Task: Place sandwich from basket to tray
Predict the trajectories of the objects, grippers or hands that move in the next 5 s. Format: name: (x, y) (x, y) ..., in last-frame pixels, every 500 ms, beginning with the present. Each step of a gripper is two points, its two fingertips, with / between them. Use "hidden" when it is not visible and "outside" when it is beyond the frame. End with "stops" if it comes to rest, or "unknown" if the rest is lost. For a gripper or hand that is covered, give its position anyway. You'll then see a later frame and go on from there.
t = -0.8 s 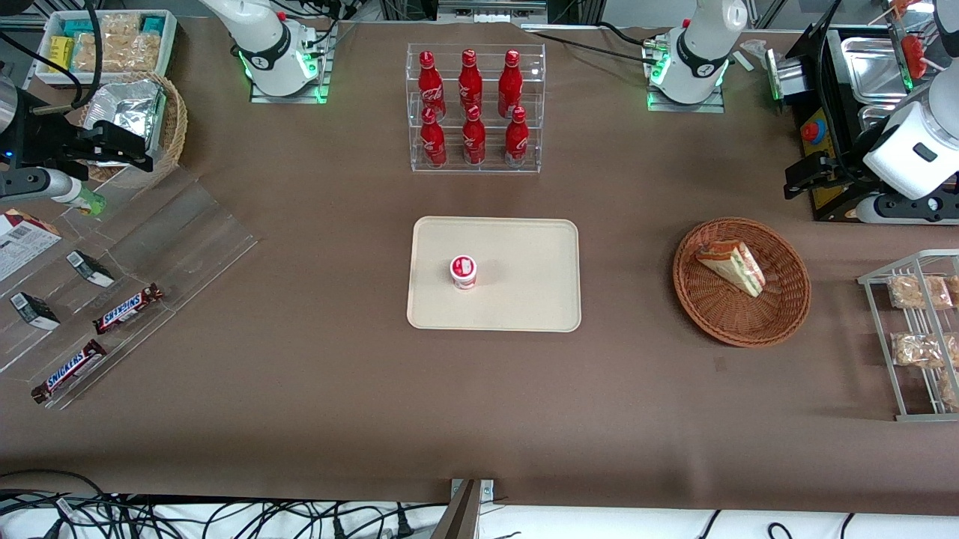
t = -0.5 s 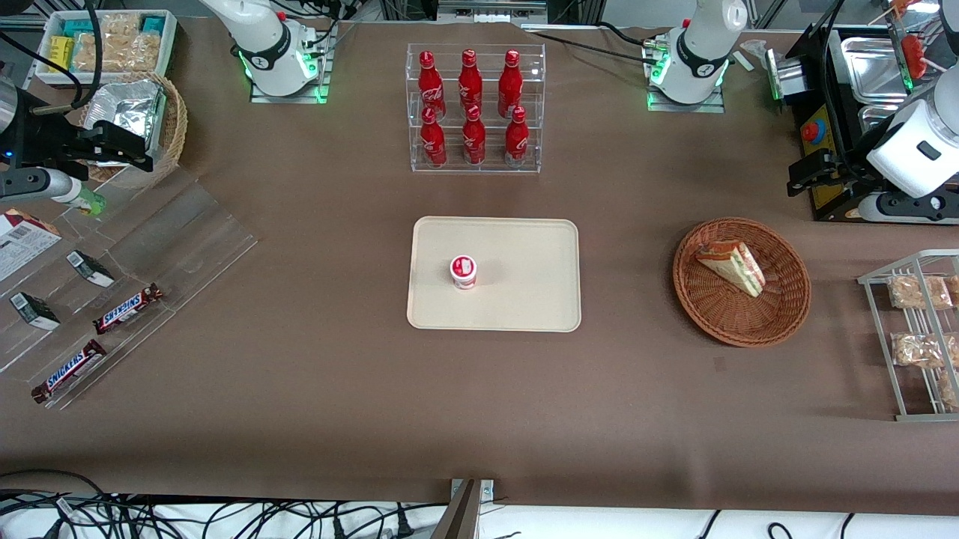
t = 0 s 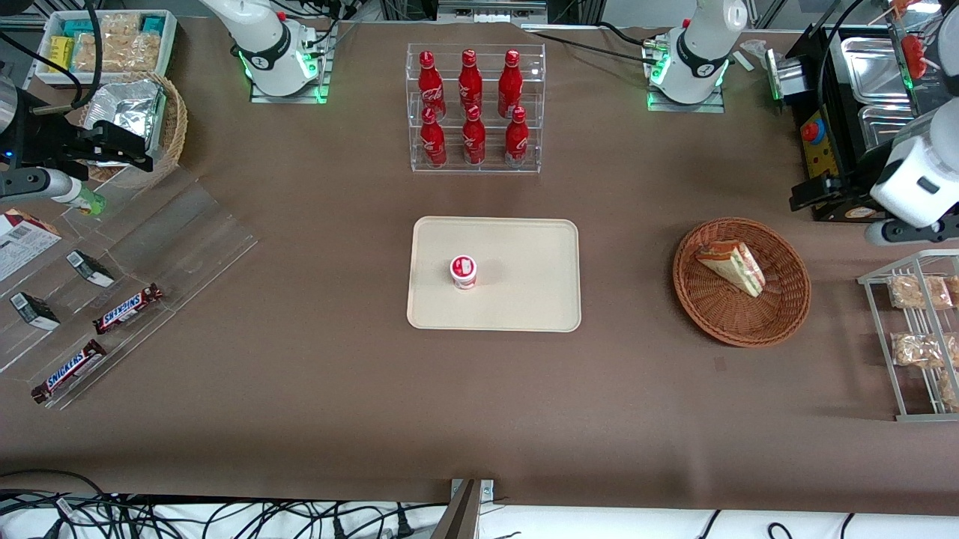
wrapped triangular sandwich: (733, 266) (733, 266) (733, 266) (733, 266) (733, 266) (734, 268) (745, 268) (763, 264) (753, 260) (687, 255) (603, 253)
gripper: (794, 206)/(850, 200) (764, 246)/(806, 221) (745, 262)/(779, 234) (734, 268)/(761, 240) (723, 271)/(747, 245) (724, 268)/(740, 250) (737, 261)/(744, 254) (769, 253)/(776, 248) (760, 243)/(768, 238) (681, 236)/(692, 237) (595, 225)/(605, 227)

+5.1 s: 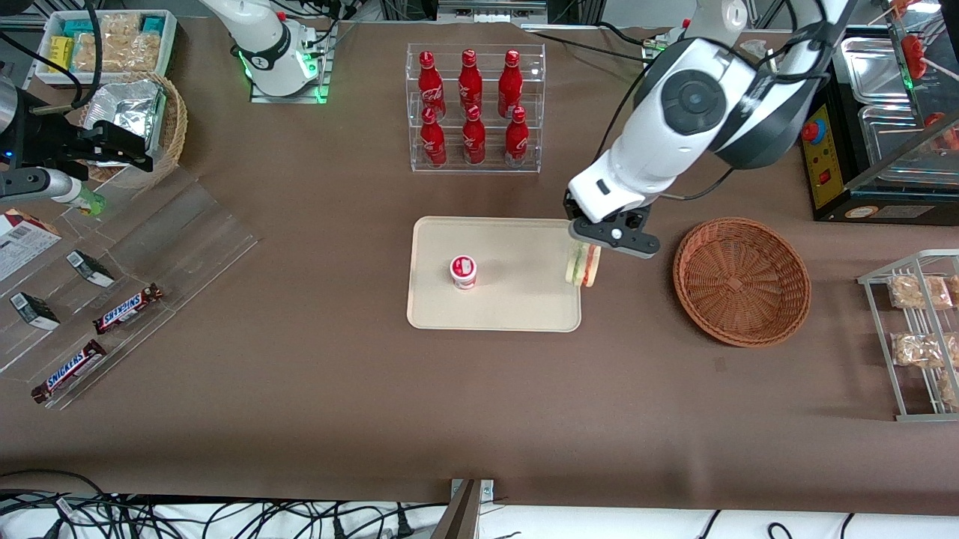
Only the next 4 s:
wrapped triangular sandwich: (584, 253) (550, 266) (543, 271) stops
gripper: (583, 228)/(593, 231) (546, 247)/(555, 249) (535, 258)/(543, 259) (536, 260)/(544, 261) (522, 259)/(557, 262) (542, 272)/(587, 268) (611, 271)/(661, 254) (657, 253)/(710, 234) (737, 230)/(795, 217)

